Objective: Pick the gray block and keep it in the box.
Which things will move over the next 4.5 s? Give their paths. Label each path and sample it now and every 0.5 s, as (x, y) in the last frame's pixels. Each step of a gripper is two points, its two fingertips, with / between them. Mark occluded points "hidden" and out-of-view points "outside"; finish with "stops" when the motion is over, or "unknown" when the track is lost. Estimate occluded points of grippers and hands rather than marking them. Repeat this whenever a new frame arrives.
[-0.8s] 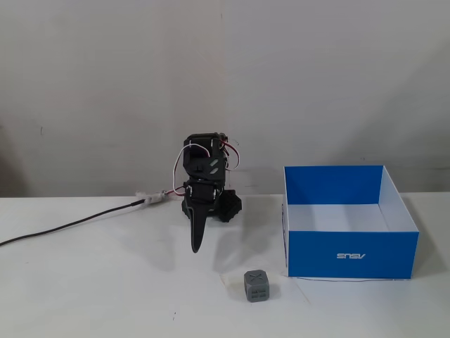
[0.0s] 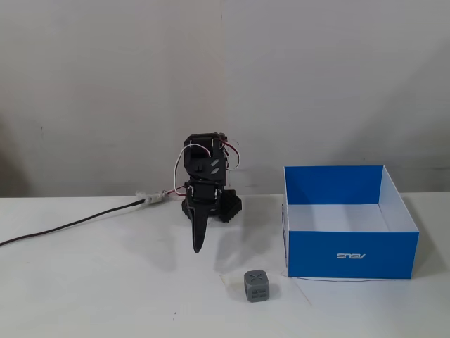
gray block: (257, 286) (257, 286) (257, 286) (256, 284) (291, 265) (326, 247) (354, 232) stops
gripper: (205, 254)/(205, 254) (208, 235)/(208, 235) (251, 248)/(260, 259) (258, 282)/(264, 293) (247, 233)/(249, 236) (289, 187)/(300, 186) (253, 210)/(254, 210) (200, 256)/(200, 256) (196, 257)/(196, 257) (205, 252)/(205, 252)

